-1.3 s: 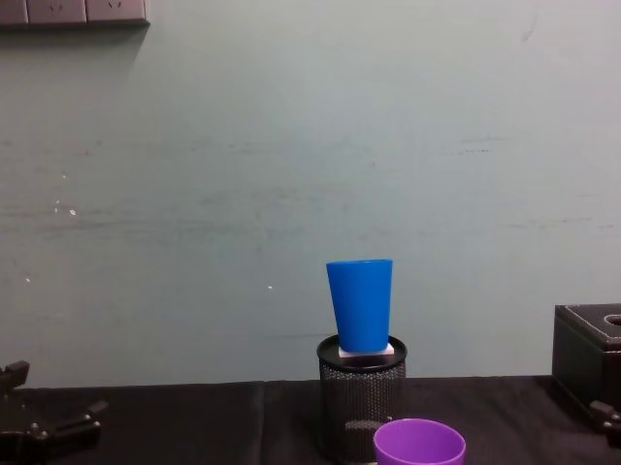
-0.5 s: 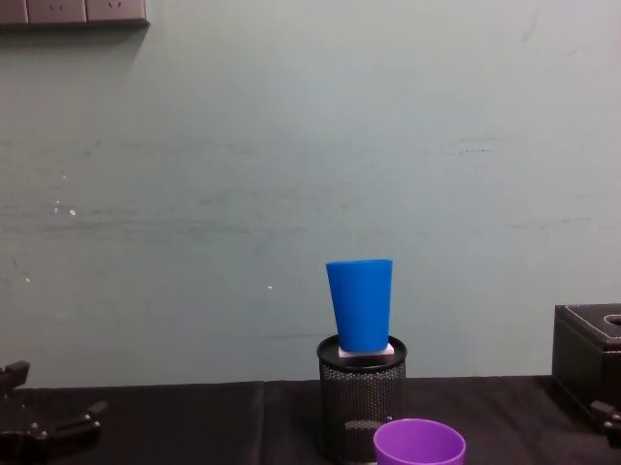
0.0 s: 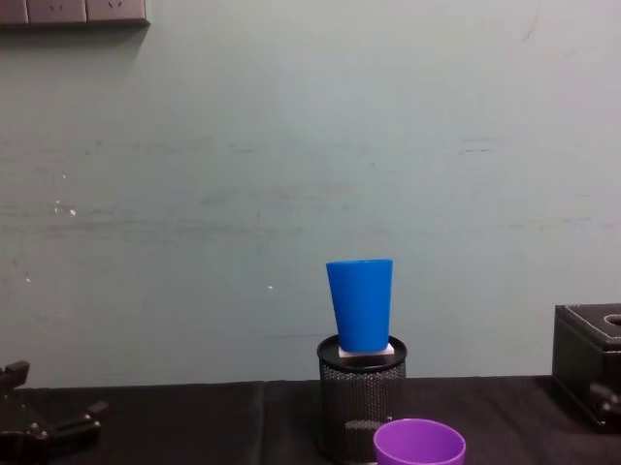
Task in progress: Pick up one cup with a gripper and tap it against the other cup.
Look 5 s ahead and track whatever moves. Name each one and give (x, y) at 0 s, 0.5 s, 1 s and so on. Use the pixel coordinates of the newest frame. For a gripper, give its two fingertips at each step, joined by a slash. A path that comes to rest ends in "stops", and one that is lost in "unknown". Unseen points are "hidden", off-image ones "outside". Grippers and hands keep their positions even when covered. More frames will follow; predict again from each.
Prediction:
purple plastic cup: (419, 451) (419, 451) (419, 451) (419, 451) (417, 451) (415, 450) (413, 450) (410, 415) (402, 340) (396, 330) (396, 330)
robot's right gripper: (595, 396)/outside (561, 458)/(619, 412) outside/(523, 450) outside/(462, 440) outside/(427, 432) outside/(421, 428) (366, 463)/(414, 432) (363, 403)/(410, 373) (350, 312)/(398, 291) (345, 303)/(394, 283) (346, 303)/(394, 283)

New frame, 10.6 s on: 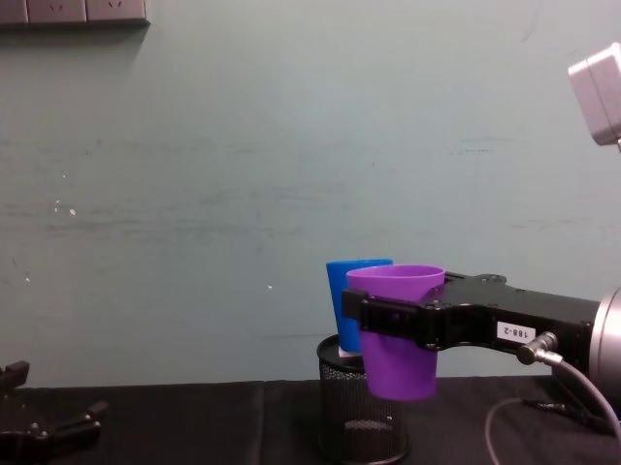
purple plastic cup: (396, 330) (396, 330) (383, 321) (363, 312) (359, 298) (360, 287) stops
blue plastic cup: (360, 303) (360, 303) (360, 303) (360, 303) hidden (356, 293) (354, 293) stops
robot's right gripper: (346, 303)/(394, 283) (346, 304)/(394, 283) (333, 295)/(381, 277) (319, 288)/(366, 277) (316, 275)/(362, 267) (323, 261)/(369, 253) stops

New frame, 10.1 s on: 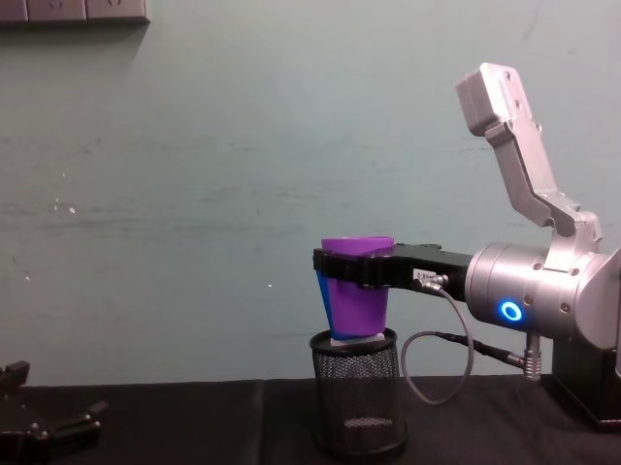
purple plastic cup: (358, 285) (359, 287) (366, 302) (402, 369) (430, 432) (433, 449) (432, 454) (435, 456) stops
blue plastic cup: (348, 294) (349, 298) (351, 302) (356, 303) stops
robot's right gripper: (318, 260)/(364, 252) (318, 260)/(364, 251) (323, 266)/(370, 256) (360, 338)/(409, 315) (380, 430)/(431, 393) outside/(434, 431) outside/(432, 445) outside/(436, 448) outside/(445, 444) (380, 371)/(453, 341) (498, 352)/(577, 344)

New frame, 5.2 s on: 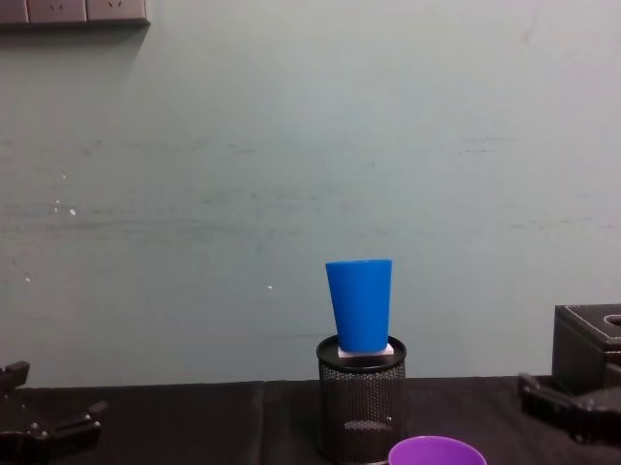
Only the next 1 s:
robot's right gripper: (521, 385)/(603, 374) (523, 414)/(606, 399) (523, 411)/(605, 396)

